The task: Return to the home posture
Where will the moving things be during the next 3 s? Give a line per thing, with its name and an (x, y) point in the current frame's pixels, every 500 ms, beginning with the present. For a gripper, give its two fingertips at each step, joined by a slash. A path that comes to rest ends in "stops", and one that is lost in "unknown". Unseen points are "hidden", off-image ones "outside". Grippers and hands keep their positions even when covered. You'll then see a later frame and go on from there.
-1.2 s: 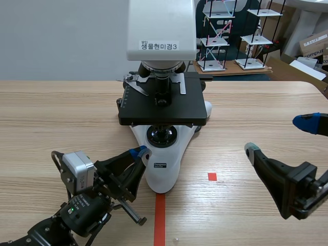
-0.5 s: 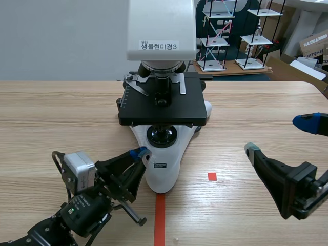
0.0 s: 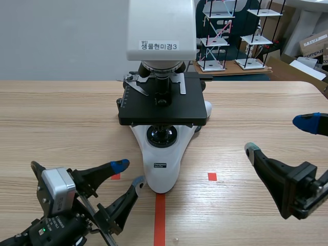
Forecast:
robot's left gripper: (130, 164)/(141, 176) (100, 156)/(130, 194) (51, 139)/(87, 179) (46, 138)/(83, 180) stops

